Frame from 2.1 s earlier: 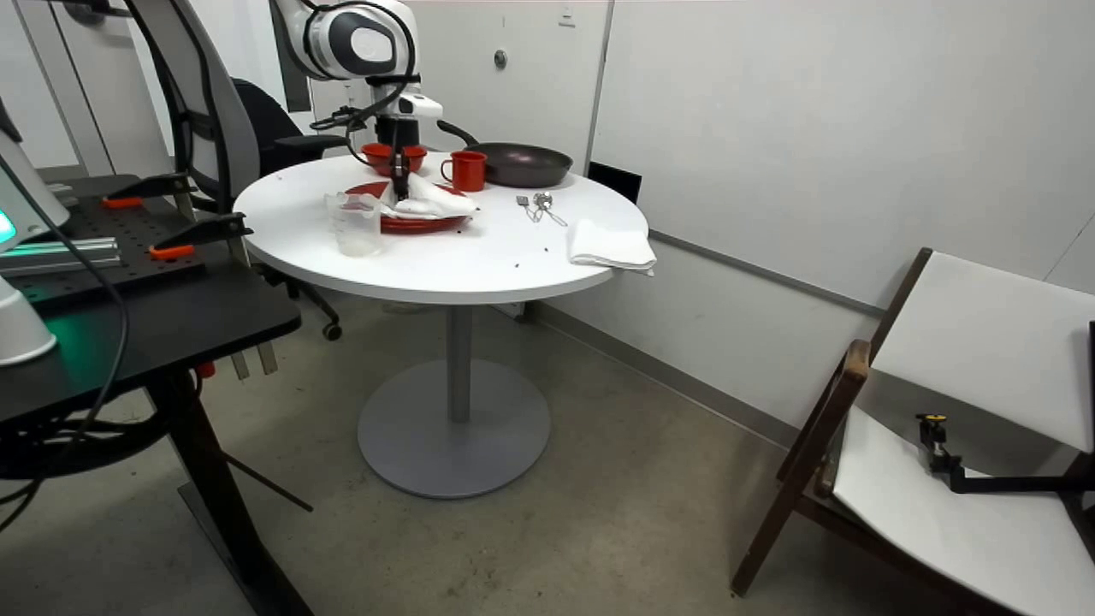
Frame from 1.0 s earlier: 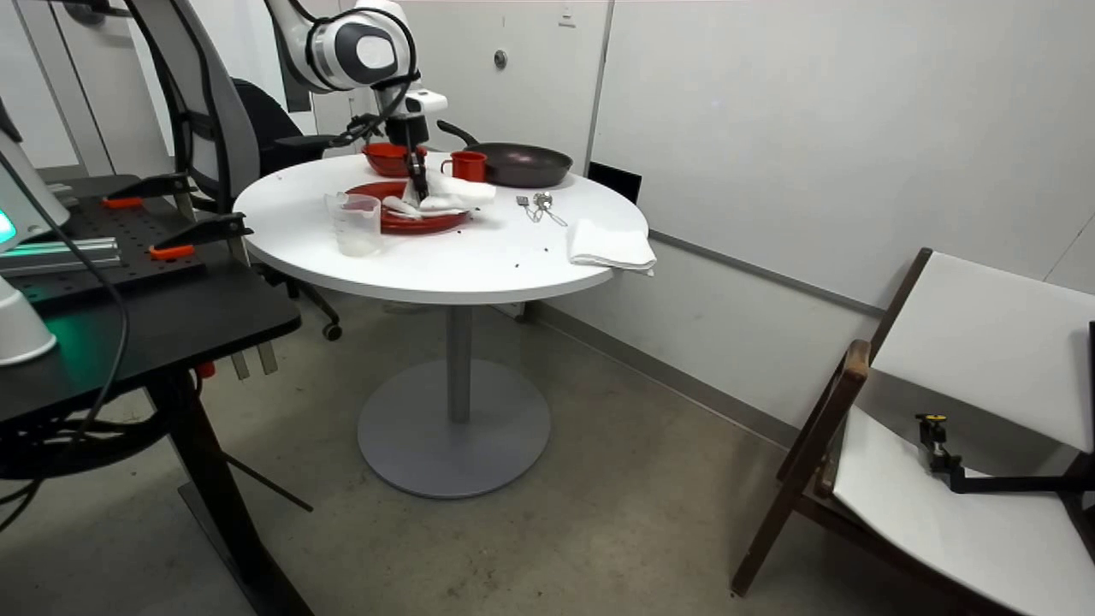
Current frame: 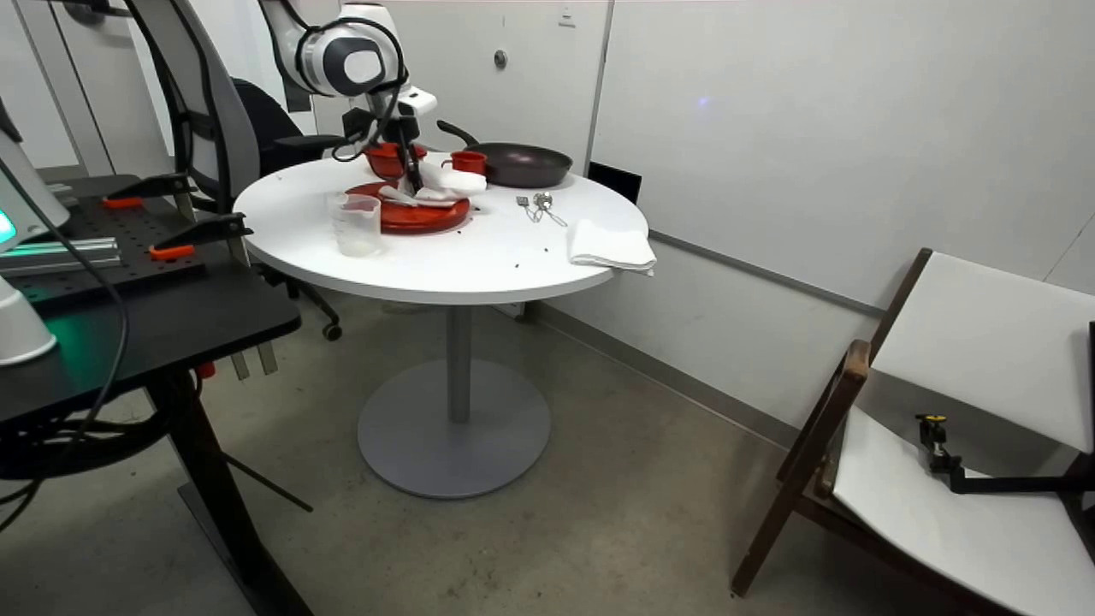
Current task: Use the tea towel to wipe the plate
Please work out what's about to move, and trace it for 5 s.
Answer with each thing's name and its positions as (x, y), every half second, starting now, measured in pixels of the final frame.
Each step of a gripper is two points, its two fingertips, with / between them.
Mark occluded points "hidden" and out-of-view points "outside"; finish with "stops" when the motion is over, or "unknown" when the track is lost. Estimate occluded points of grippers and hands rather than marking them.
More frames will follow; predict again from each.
white tea towel: (436, 185) (434, 183) (448, 189) (444, 194) (433, 197) (417, 199) (394, 200) (390, 195) (400, 188) (419, 188) (426, 192)
gripper: (419, 196)/(418, 194) (417, 194)/(416, 192) (435, 201)/(434, 199) (429, 207)/(429, 206) (416, 212)/(416, 212) (398, 212)/(399, 211) (373, 212)/(373, 211) (376, 202)/(376, 201) (386, 190)/(386, 188) (407, 194)/(407, 192) (414, 200)/(414, 198)

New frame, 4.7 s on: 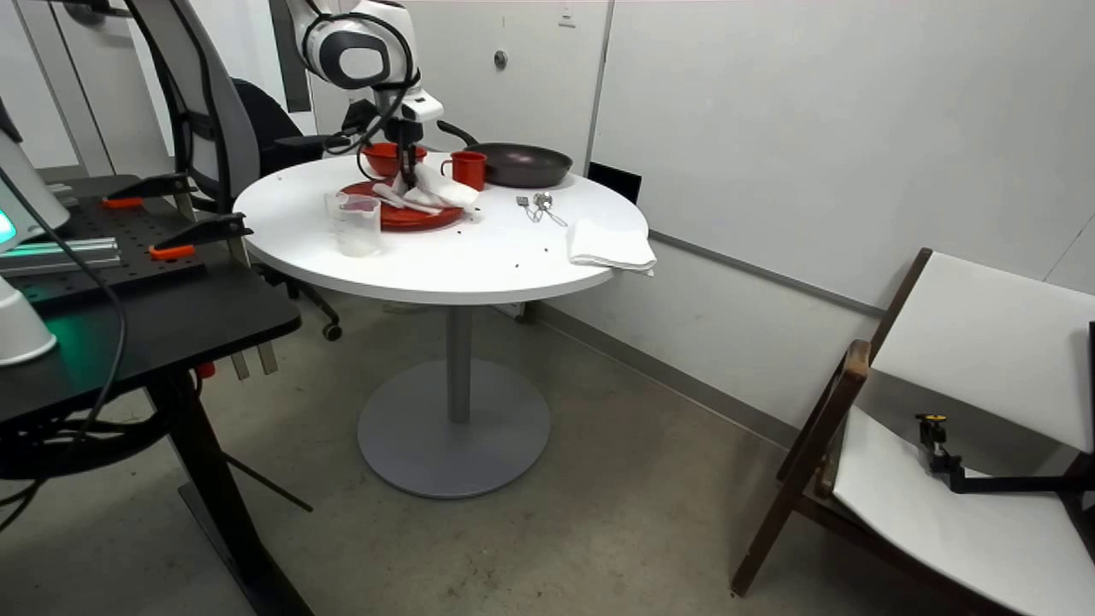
white tea towel: (429, 190) (423, 193) (401, 181) (378, 167) (353, 157) (320, 167) (319, 171) (326, 174) stops
gripper: (414, 197)/(414, 195) (408, 201)/(409, 200) (399, 190)/(398, 189) (371, 155)/(370, 154) (331, 145)/(329, 143) (294, 163)/(292, 162) (294, 180)/(291, 178) (313, 185)/(310, 183) (318, 183)/(314, 181) (315, 182)/(298, 172) (311, 146)/(285, 134)

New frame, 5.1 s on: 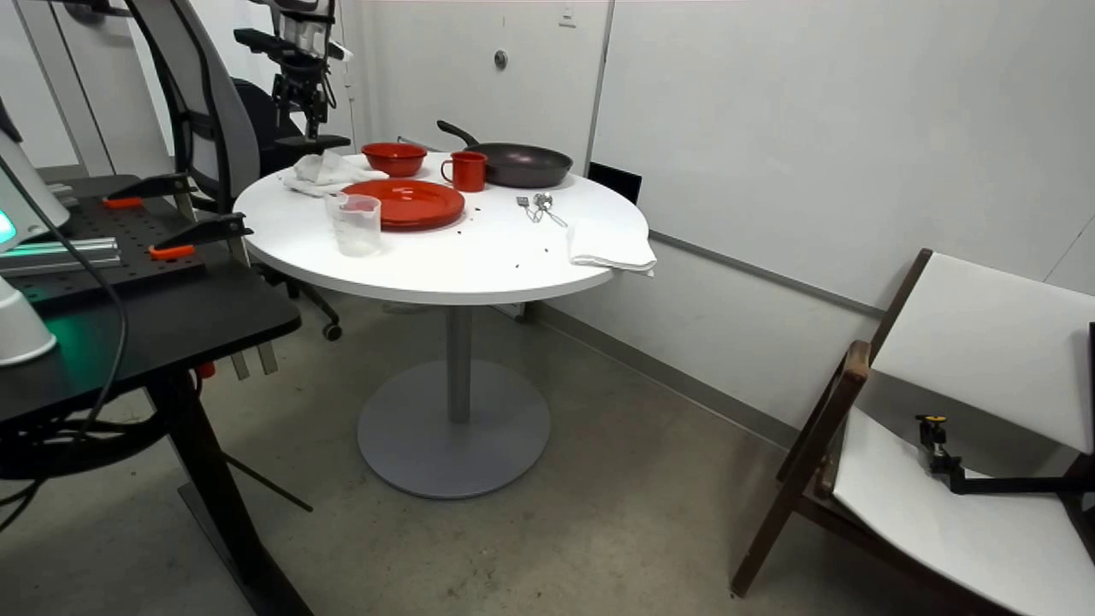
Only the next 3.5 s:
gripper: (311, 141)/(285, 130) (339, 125)/(315, 117) (344, 113)/(326, 106) (340, 104)/(323, 96) (338, 94)/(322, 85) (335, 93)/(318, 83) stops

